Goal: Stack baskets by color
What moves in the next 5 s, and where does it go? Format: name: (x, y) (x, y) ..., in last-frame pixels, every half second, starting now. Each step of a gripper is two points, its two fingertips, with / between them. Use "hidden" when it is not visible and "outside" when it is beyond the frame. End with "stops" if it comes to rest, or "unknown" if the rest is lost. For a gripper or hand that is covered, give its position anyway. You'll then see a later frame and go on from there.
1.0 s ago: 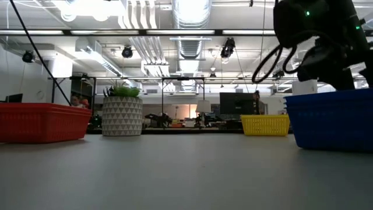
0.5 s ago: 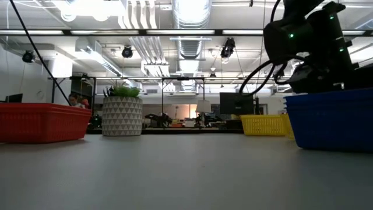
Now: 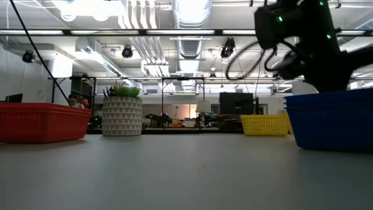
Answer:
yellow plastic basket: (308, 125) (282, 82) (267, 93) (260, 103) (261, 109) (260, 113) (260, 120) (261, 123) stops
robot's left gripper: outside outside outside outside outside outside outside outside outside outside (102, 5)/(98, 2)
robot's right gripper: (336, 108)/(335, 108) (274, 75)/(274, 75) (255, 86)/(255, 86) (256, 98)/(256, 98) (256, 102)/(256, 102) (255, 104)/(255, 104) (244, 83)/(245, 83) (198, 31)/(198, 31) (209, 11)/(209, 11) (240, 24)/(240, 24) (271, 25)/(271, 25)

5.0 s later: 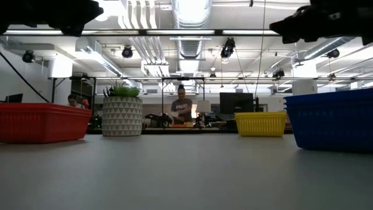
robot's left gripper: (102, 5)/(98, 2) (93, 18)/(89, 15) (88, 24)/(84, 20) (89, 27)/(85, 23) (90, 31)/(86, 27) (91, 34)/(87, 31) stops
robot's right gripper: (271, 25)/(271, 25) (284, 30)/(284, 30) (293, 27)/(293, 27) (295, 39)/(295, 39) (294, 43)/(294, 43) stops

